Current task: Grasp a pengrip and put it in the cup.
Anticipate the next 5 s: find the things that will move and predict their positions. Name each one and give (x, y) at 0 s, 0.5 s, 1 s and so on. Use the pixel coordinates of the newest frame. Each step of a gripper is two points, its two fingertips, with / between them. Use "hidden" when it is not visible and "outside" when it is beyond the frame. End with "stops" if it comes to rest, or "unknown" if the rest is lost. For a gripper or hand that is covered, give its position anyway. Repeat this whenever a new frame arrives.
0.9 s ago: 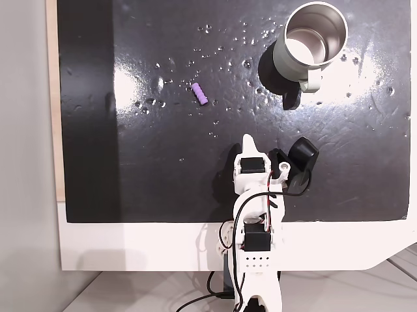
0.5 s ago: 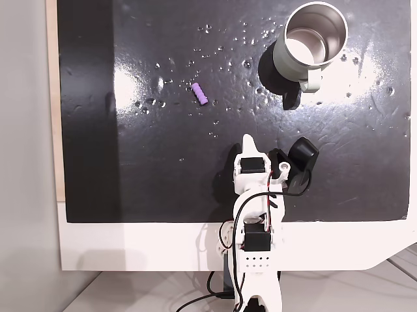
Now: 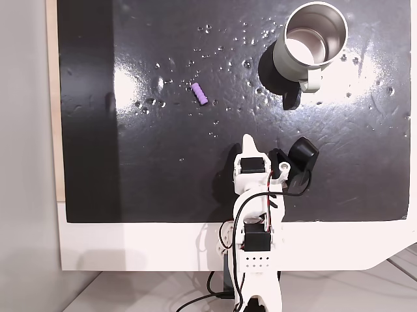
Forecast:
gripper: (252, 136)/(252, 136) (246, 139)/(246, 139) (228, 138)/(228, 138) (212, 104)/(212, 104) (207, 97)/(204, 98) (204, 95)/(189, 103) (204, 96)/(187, 106) (204, 95)/(193, 101) (206, 92)/(205, 92) (231, 84)/(230, 84) (293, 41)/(292, 41)

